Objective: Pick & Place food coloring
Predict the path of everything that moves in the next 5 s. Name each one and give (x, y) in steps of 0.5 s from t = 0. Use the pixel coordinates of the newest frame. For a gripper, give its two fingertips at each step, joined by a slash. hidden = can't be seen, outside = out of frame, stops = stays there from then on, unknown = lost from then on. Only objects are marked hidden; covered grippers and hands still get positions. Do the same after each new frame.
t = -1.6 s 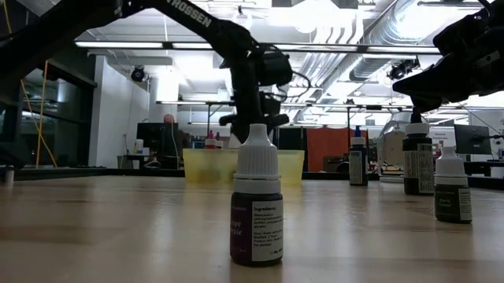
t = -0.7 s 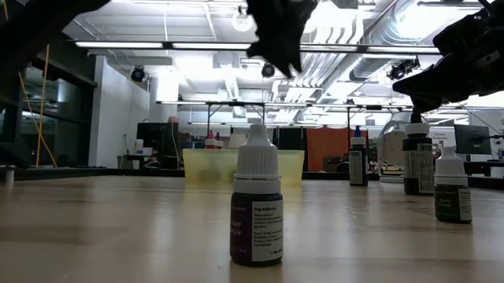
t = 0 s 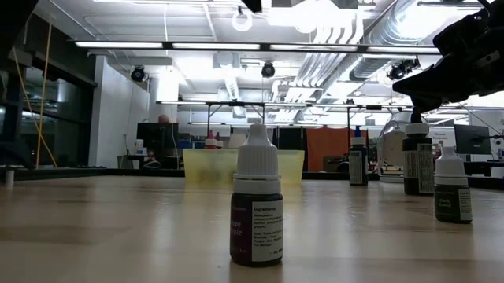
small purple food coloring bottle: (257, 197) (257, 197) (257, 197) (257, 197) (257, 197) (261, 197) (277, 196) (278, 196) (281, 181) (286, 116) hidden
robot's left gripper: (258, 13)/outside outside (250, 7)/outside (262, 82)/(216, 60) (261, 127)/(205, 118) (291, 125)/(245, 121) (297, 168)/(246, 171) (313, 182)/(265, 189) (299, 185)/(282, 188) (304, 103)/(296, 98) outside

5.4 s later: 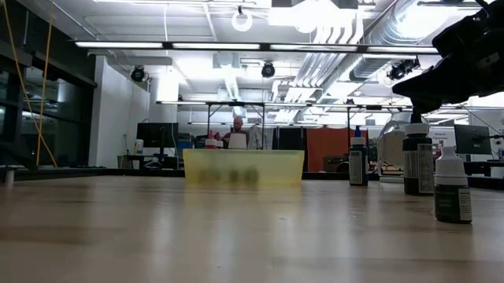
small purple food coloring bottle: hidden (243, 38) (233, 119) (226, 134) (220, 149) (216, 160) (212, 166) stops
robot's left gripper: outside (248, 40)/(249, 37) (235, 120)/(238, 119) (226, 125)/(229, 125) (222, 144)/(225, 144) (219, 157)/(223, 157) (218, 164)/(221, 164) (220, 169)/(223, 169) (218, 171)/(228, 171) (224, 163)/(235, 164) (239, 150)/(250, 150)

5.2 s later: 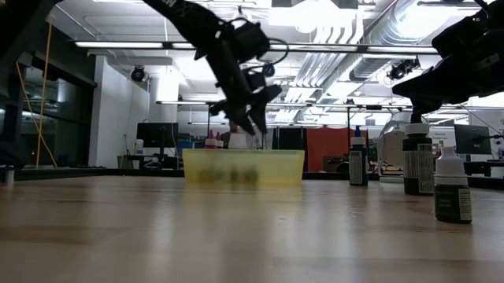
robot's left gripper: (254, 135)/(264, 134) (292, 86)/(299, 81) (311, 92)/(313, 88) (337, 106)/(341, 104) (348, 127)/(354, 127) (353, 120)/(359, 118) (353, 130)/(361, 126) (352, 134)/(360, 132) (357, 142)/(364, 139) stops

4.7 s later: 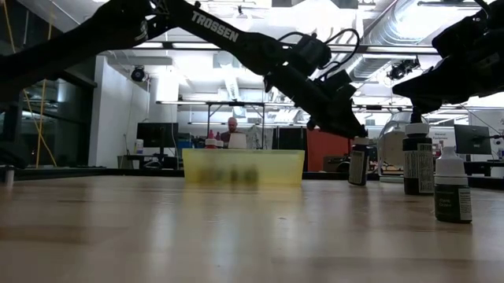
blue-tipped food coloring bottle: (359, 159) (358, 158) (356, 158) (356, 158) (356, 158) (356, 158) (356, 158) (356, 158) (356, 157) (351, 149) (330, 120)
robot's left gripper: (356, 142)/(363, 140) (354, 141)/(361, 139) (352, 141)/(359, 139) (348, 136)/(355, 135) (350, 136)/(358, 134) (353, 146)/(361, 146) (355, 144)/(364, 143) (358, 145)/(366, 143) (361, 146)/(365, 145) (361, 134)/(365, 132) (341, 106)/(346, 103)

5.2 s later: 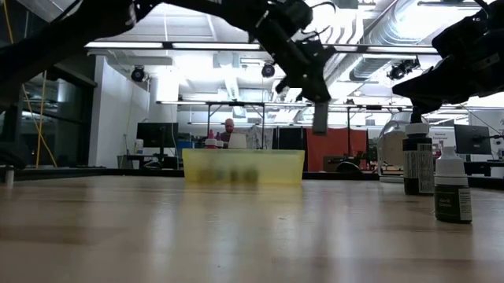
blue-tipped food coloring bottle: (321, 108) (291, 110) (260, 111) (243, 118) (246, 134) (247, 142) (241, 147) (234, 152) (232, 156) stops
robot's left gripper: (324, 102)/(329, 100) (298, 82)/(304, 79) (264, 88)/(270, 85) (244, 109)/(250, 109) (244, 122)/(251, 122) (246, 130)/(253, 130) (240, 133)/(247, 133) (234, 140)/(242, 140) (230, 142)/(238, 142) (229, 147)/(241, 148) (232, 144)/(243, 145)

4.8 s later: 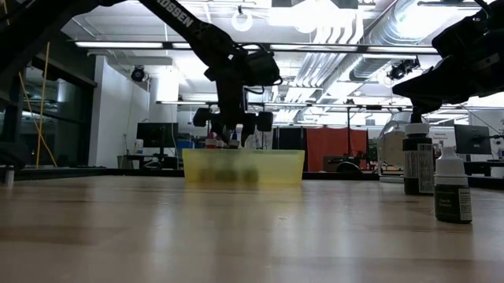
robot's left gripper: (231, 144)/(242, 145) (235, 139)/(247, 140) (239, 112)/(249, 114) (258, 76)/(268, 75) (316, 46)/(317, 37) (342, 47)/(341, 38) (342, 69)/(345, 62) (356, 116)/(363, 112) (373, 126)/(387, 123) (391, 127)/(412, 124) (410, 130)/(434, 129)

